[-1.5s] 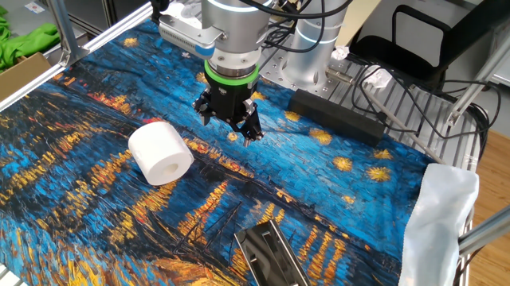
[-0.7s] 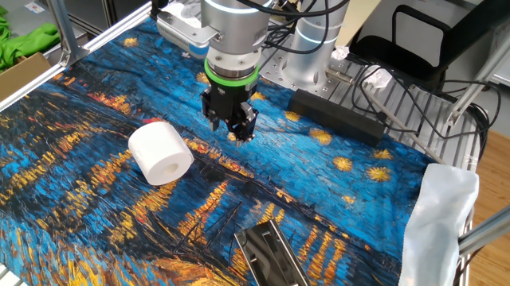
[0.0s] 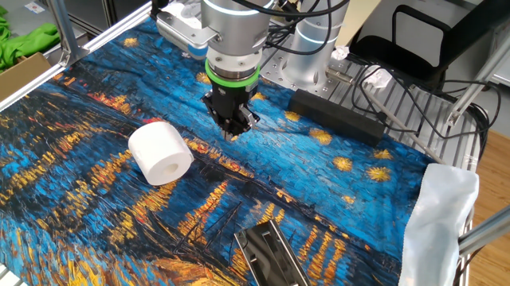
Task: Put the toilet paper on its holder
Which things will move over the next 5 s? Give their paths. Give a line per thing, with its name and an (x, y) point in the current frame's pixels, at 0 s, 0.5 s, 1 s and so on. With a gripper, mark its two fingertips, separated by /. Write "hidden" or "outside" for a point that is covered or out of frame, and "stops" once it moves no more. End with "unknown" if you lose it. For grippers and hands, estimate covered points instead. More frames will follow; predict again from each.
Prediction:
gripper: (229, 137)/(227, 136) (229, 137)/(229, 137) (221, 138)/(221, 138) (204, 137)/(204, 137) (190, 134)/(190, 134) (182, 132)/(182, 132) (176, 133)/(176, 133) (171, 134)/(171, 134) (162, 136)/(162, 136) (152, 141)/(152, 141) (142, 143)/(142, 143)

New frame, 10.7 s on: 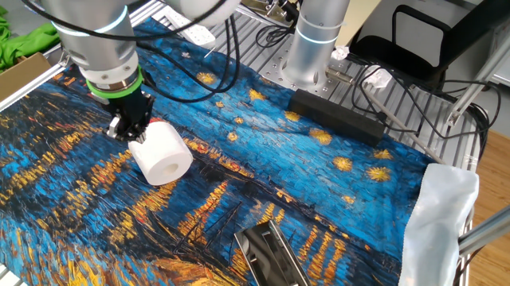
gripper: (140, 139)/(140, 139) (138, 143)/(142, 138) (133, 153)/(148, 139) (124, 162)/(156, 134) (123, 165)/(156, 134) (127, 165)/(153, 135) (131, 162)/(146, 142) (140, 152)/(140, 152) stops

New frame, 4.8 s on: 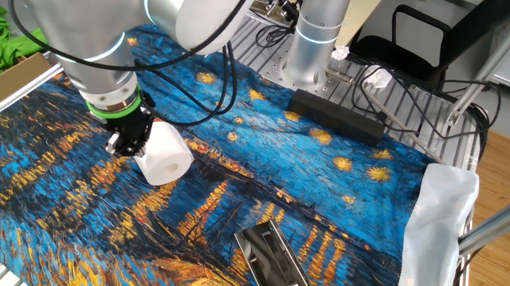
gripper: (139, 153)/(139, 153) (140, 153)/(140, 153) (136, 149)/(139, 146) (136, 152)/(151, 133) (137, 150)/(164, 119) (143, 145)/(169, 114) (144, 149)/(170, 120) (146, 151)/(172, 123) (143, 150)/(173, 126) (137, 152)/(172, 132) (136, 154)/(171, 135)

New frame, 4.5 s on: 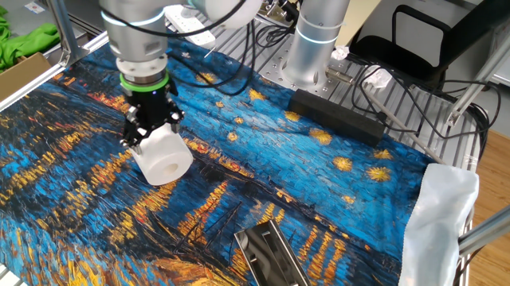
white toilet paper roll: (161, 153) (160, 154) (159, 154) (159, 155) (165, 155) (172, 155) (183, 159) (199, 169) (214, 177) (229, 185) (238, 185)
gripper: (136, 152)/(172, 132) (136, 154)/(171, 135) (139, 154)/(168, 136) (138, 154)/(167, 135) (141, 150)/(168, 130) (149, 148)/(177, 128) (163, 158)/(191, 136) (180, 169)/(208, 146) (194, 176)/(223, 154) (215, 183)/(244, 163) (220, 182)/(250, 162)

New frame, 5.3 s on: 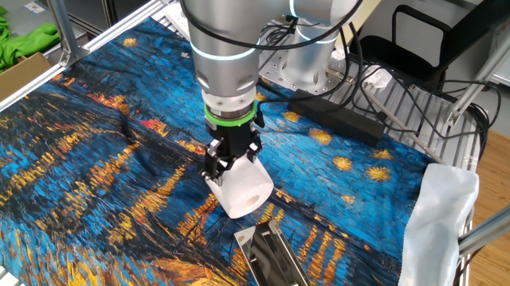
white toilet paper roll: (239, 184) (238, 184) (237, 184) (240, 188) (243, 193) (247, 198) (250, 205) (254, 211) (260, 218) (266, 225) (272, 234)
gripper: (220, 182)/(250, 162) (221, 186)/(248, 163) (223, 185)/(246, 160) (223, 186)/(246, 161) (227, 190)/(252, 166) (230, 196)/(257, 174) (231, 202)/(261, 183) (235, 206)/(266, 188) (238, 211)/(270, 194) (246, 219)/(279, 203) (254, 229)/(287, 213)

